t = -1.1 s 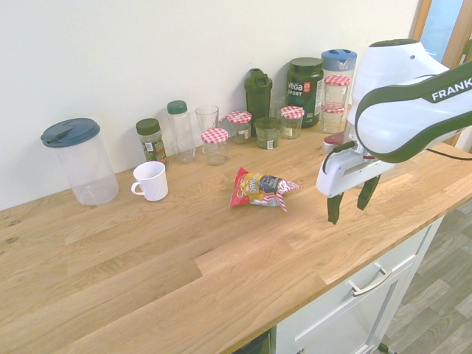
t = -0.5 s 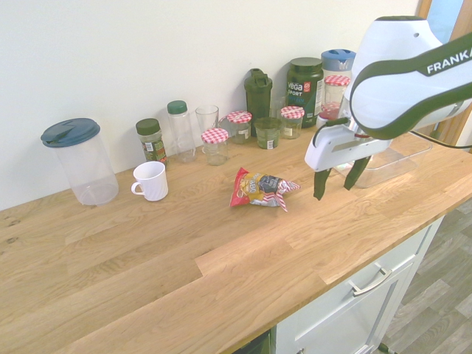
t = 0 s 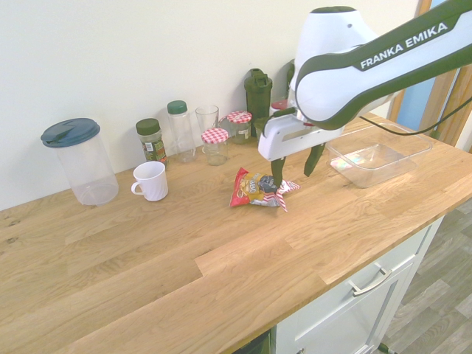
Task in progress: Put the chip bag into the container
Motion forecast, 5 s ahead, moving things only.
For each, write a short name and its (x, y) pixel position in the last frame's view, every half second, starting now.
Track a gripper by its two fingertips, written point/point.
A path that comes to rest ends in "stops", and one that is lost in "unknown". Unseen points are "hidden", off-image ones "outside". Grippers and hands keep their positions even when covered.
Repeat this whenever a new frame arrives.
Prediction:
red and yellow chip bag: (262, 190) (262, 190) (262, 190) (262, 190) (262, 190) (261, 190) (276, 182) (301, 172) (324, 155) (347, 137) (370, 119)
robot gripper: (278, 187)/(307, 176) (269, 200)/(298, 184) (273, 206)/(300, 191) (280, 207)/(298, 196) (283, 208)/(292, 204) (284, 208)/(288, 207) (294, 187)/(297, 186) (309, 157)/(311, 155) (329, 133)/(332, 131) (351, 110)/(354, 109) (372, 88)/(375, 87)

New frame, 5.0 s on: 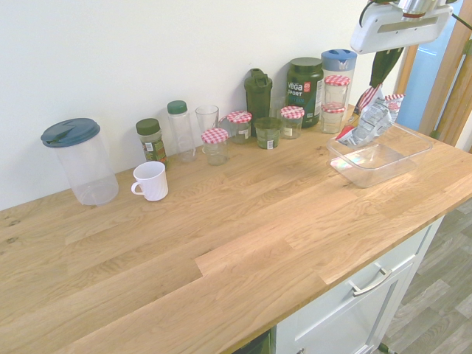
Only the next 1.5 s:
red and yellow chip bag: (370, 119) (369, 124) (368, 129) (367, 132)
robot gripper: (372, 88)/(375, 87) (369, 97)/(372, 96) (366, 105)/(369, 105) (364, 111)/(367, 111)

